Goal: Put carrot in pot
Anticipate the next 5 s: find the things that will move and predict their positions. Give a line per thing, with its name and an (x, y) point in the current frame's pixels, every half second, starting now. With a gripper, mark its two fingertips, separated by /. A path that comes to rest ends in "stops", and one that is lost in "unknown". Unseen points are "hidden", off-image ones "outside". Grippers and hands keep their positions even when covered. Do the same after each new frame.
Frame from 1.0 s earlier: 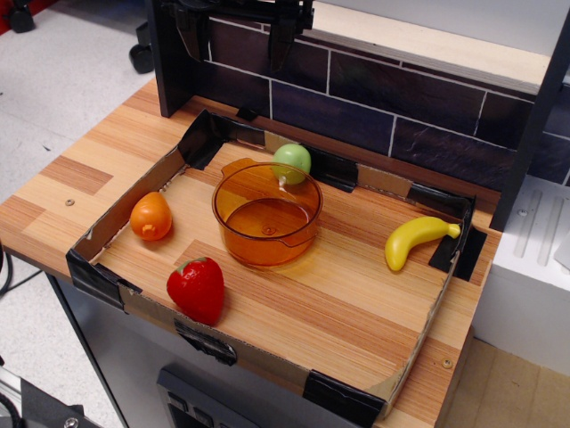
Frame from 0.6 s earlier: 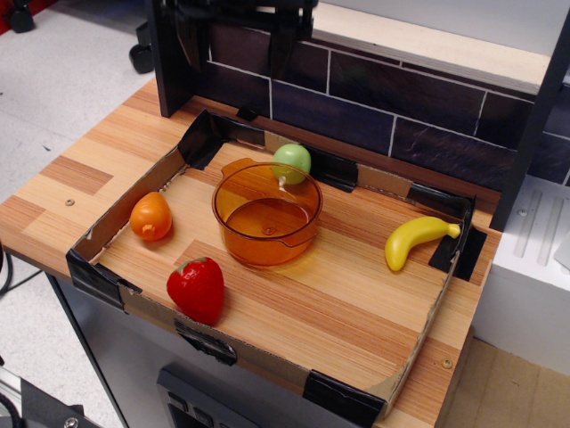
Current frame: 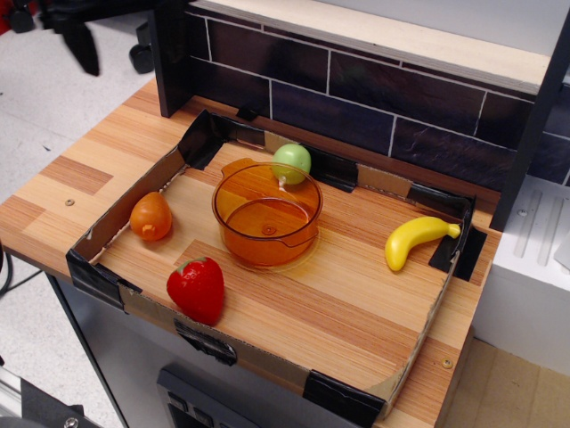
orange toy carrot: (151, 217) (151, 217) (151, 217) (151, 217) (151, 217) (153, 216) (143, 189) (142, 137) (250, 132) (263, 153) (254, 185)
black robot gripper: (94, 75)/(176, 64) (60, 135)/(139, 111) (95, 197)/(164, 164) (118, 228)/(183, 195) (119, 245)/(182, 215) (131, 244)/(184, 219) (126, 217)/(175, 194) (125, 164)/(177, 139) (231, 160)/(284, 137) (244, 166)/(296, 144) (222, 121)/(286, 96)

